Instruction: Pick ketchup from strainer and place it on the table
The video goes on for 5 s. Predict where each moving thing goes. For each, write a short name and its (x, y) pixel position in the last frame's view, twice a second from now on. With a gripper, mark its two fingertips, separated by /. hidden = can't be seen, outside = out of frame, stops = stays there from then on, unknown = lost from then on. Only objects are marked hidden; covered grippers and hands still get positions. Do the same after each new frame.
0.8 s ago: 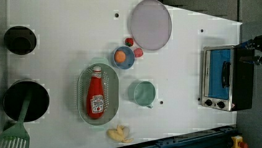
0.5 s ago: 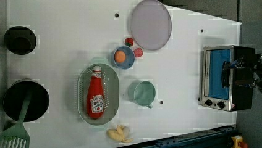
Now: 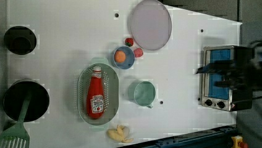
red ketchup bottle: (95, 94) (95, 94) (95, 94) (95, 94) (96, 94) (96, 93) (100, 98) (121, 88) (159, 58) (186, 62) (195, 66)
robot gripper: (196, 72)/(214, 84) (142, 97)/(151, 103) (104, 110)/(108, 113) (92, 107)/(96, 109) (88, 104)/(94, 105) (89, 101)/(95, 101) (93, 106)/(98, 107) (113, 98)/(118, 99) (150, 66)/(156, 68) (179, 67)/(189, 72) (189, 69)/(199, 76)

